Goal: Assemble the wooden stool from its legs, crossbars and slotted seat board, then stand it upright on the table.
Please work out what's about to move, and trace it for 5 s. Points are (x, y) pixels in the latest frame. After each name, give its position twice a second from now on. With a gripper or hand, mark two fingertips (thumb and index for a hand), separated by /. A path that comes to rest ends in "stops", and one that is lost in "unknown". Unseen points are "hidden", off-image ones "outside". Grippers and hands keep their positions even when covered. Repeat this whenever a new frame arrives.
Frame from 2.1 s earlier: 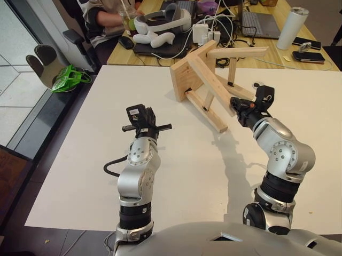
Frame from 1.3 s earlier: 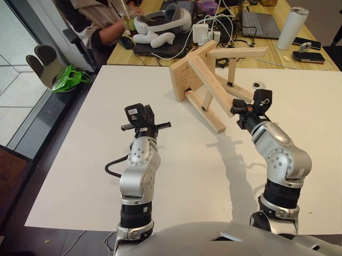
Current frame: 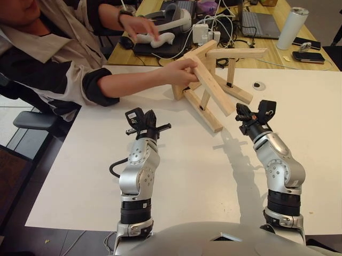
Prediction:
wooden stool: (212, 81) (211, 77) (210, 77) (208, 76) (209, 76) (211, 75) (214, 73) (215, 73) (216, 73) (216, 77) (214, 100)
right gripper: (237, 105)/(239, 103) (236, 105)/(238, 103) (226, 102)/(227, 100) (209, 98)/(211, 96) (189, 96)/(189, 83) (193, 87)/(194, 73) (211, 81)/(213, 68) (221, 78)/(225, 64) (227, 76)/(233, 63) (231, 81)/(236, 69) (247, 106)/(244, 94)
hand on the left: (197, 64)/(197, 78) (189, 65)/(192, 76) (191, 70)/(196, 79) (198, 77)/(206, 85) (123, 66)/(131, 72) (96, 77)/(98, 82) (102, 66)/(103, 71) (106, 61)/(107, 66) (109, 58)/(110, 63) stops
hand on the right: (135, 42)/(158, 39) (178, 55)/(193, 62) (175, 66)/(186, 68) (168, 83)/(176, 79) (71, 33)/(59, 45) outside outside outside outside outside outside

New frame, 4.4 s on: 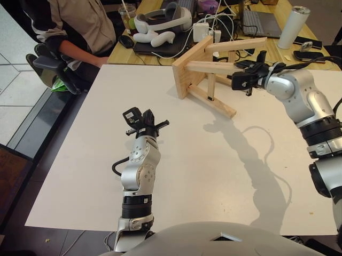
wooden stool: (216, 73) (214, 96) (223, 103) (223, 103) (223, 103) (225, 102) (227, 95) (230, 83) (234, 74) (237, 70) (242, 70)
left gripper: (149, 109)/(151, 109) (147, 110)/(149, 110) (148, 110)/(150, 111) (146, 111)/(148, 111) (148, 111)/(150, 111) (149, 111)/(151, 111) (147, 110)/(150, 111) (144, 107)/(147, 107) (140, 99)/(142, 99) (133, 92)/(135, 92) (125, 89)/(128, 88)
right gripper: (228, 76)/(234, 64) (244, 101)/(243, 89) (259, 113)/(262, 96) (257, 131)/(277, 102) (200, 127)/(201, 101) (201, 115)/(202, 98) (202, 103)/(206, 88) (206, 84)/(215, 70) (213, 72)/(225, 61) (222, 79)/(233, 71) (236, 104)/(241, 102)

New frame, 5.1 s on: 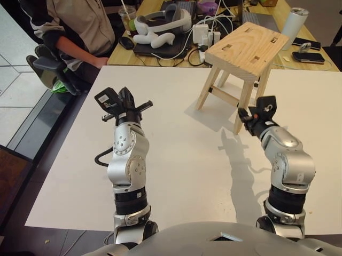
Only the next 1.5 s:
left gripper: (123, 88)/(126, 87) (146, 87)/(148, 87) (186, 93)/(189, 93) (191, 101)/(193, 101)
right gripper: (239, 109)/(243, 108) (226, 105)/(229, 103) (212, 103)/(214, 101) (208, 108)/(210, 107)
hand on the left: (108, 59)/(108, 63) (118, 41)/(120, 44) (130, 21)/(137, 20) (130, 21)/(137, 20)

